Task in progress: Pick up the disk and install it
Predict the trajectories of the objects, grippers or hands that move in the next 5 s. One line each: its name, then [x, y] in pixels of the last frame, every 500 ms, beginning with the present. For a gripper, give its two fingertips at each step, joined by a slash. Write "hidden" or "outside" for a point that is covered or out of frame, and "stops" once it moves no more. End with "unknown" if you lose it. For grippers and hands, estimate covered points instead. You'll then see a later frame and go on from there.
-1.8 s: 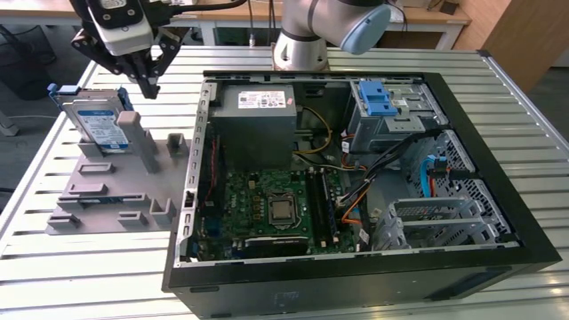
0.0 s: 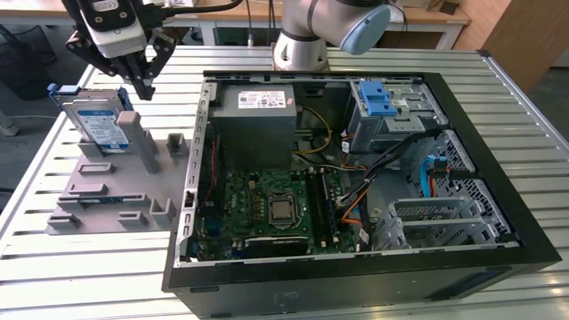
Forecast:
gripper: [150, 100]/[149, 100] [149, 100]/[149, 100] [149, 100]/[148, 100] [142, 99]/[142, 99] [133, 93]/[133, 93] [129, 87]/[129, 87] [120, 84]/[119, 84] [107, 82]/[107, 82] [101, 82]/[101, 82] [101, 82]/[101, 82] [96, 81]/[96, 81]

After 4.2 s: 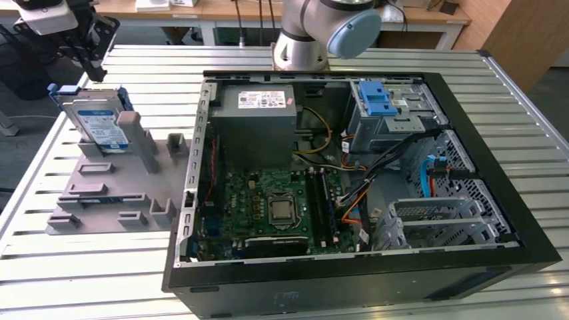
gripper: [101, 82]/[101, 82] [100, 82]/[100, 82] [91, 80]/[91, 80] [80, 78]/[79, 78] [66, 79]/[65, 79] stops

